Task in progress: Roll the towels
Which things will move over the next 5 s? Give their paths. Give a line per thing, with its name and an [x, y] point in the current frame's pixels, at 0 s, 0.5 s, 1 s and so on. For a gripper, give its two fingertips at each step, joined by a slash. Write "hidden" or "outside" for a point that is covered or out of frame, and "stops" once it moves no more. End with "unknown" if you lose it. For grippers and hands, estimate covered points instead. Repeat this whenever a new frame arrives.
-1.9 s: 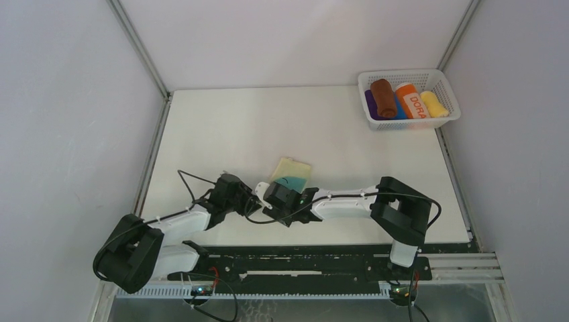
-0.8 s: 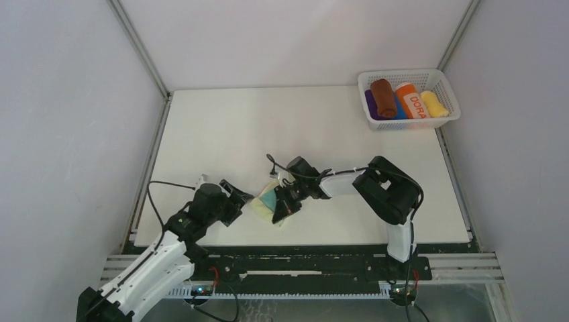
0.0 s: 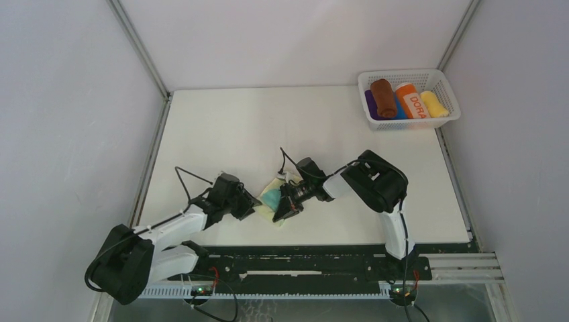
pale yellow and teal towel: [277, 198] [276, 198] [279, 196] [280, 195] [282, 195] [278, 199] [282, 198] [284, 197] [286, 197] [288, 194] [289, 193]
robot's left gripper: [254, 209]/[260, 203] [255, 208]/[257, 207] [254, 210]/[256, 208] [254, 211]/[257, 208] [247, 213]/[258, 203] [242, 204]/[254, 191] [250, 208]/[261, 197] [258, 209]/[265, 203] [263, 207]/[269, 203] stops
robot's right gripper: [274, 220]/[274, 220] [275, 218]/[281, 215] [270, 231]/[277, 217] [271, 225]/[274, 216] [273, 219]/[274, 218] [276, 219]/[276, 219] [279, 215]/[279, 215] [279, 214]/[279, 214] [277, 209]/[285, 208] [280, 220]/[287, 209] [284, 220]/[290, 209]

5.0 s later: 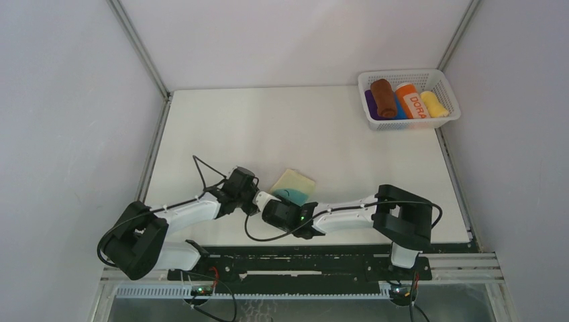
robot's left gripper: [264, 207]/[269, 202] [252, 209]/[263, 198] [246, 209]/[258, 197] [258, 209]/[267, 200] [264, 207]/[273, 200] [265, 206]/[275, 199] [264, 207]/[274, 200] [254, 203]/[266, 192] [259, 206]/[271, 196] [267, 205]/[279, 197] [270, 206]/[281, 198]
robot's right gripper: [284, 219]/[289, 210] [280, 215]/[280, 214] [278, 217]/[279, 217] [282, 215]/[282, 215] [282, 210]/[290, 209] [280, 222]/[289, 209] [288, 215]/[290, 210] [284, 214]/[285, 213] [288, 212]/[289, 213] [291, 213]/[293, 214] [289, 213]/[300, 209]

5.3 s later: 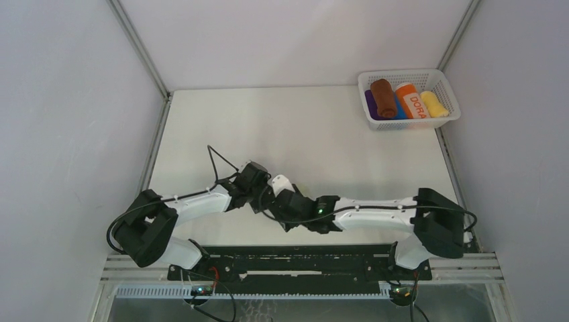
robot's left gripper: [270, 206]/[281, 198] [270, 206]/[282, 199] [255, 208]/[269, 197] [259, 204]/[273, 193] [268, 204]/[279, 195] [274, 203]/[282, 196] [274, 203]/[283, 196] [272, 204]/[280, 197] [273, 203]/[281, 197] [271, 203]/[280, 193] [237, 192]/[249, 180]
robot's right gripper: [282, 218]/[294, 207] [293, 214]/[299, 208] [288, 210]/[289, 209] [284, 208]/[285, 208] [290, 212]/[290, 212] [288, 211]/[294, 212] [281, 212]/[297, 200] [282, 216]/[297, 203] [281, 219]/[295, 206] [285, 216]/[288, 212] [315, 188]/[320, 185]

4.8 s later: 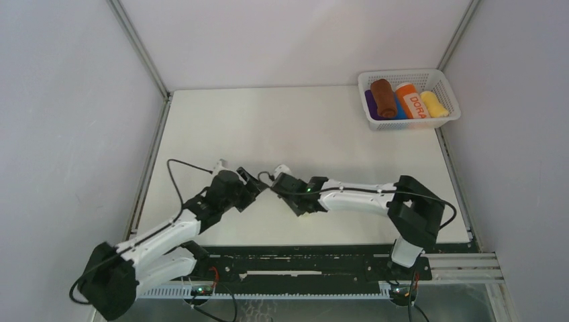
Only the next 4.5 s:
pale yellow and teal towel: [295, 200] hidden [418, 81] [410, 90] [404, 97] [401, 102] stops
robot's left gripper: [254, 197]/[266, 185] [203, 175]/[223, 162] [171, 174]/[199, 164] [161, 174]/[190, 162] [161, 174]/[190, 162] [160, 174]/[189, 162] [160, 175]/[188, 162] [159, 176]/[187, 163] [161, 181]/[188, 170] [166, 195]/[190, 183]
robot's right gripper: [299, 205]/[303, 202] [353, 144]/[358, 142] [414, 93]/[420, 92] [407, 104]/[411, 102] [400, 107]/[405, 105] [396, 109]/[403, 107] [393, 113]/[409, 107] [395, 119]/[417, 114] [403, 131]/[433, 139] [394, 161]/[423, 168]

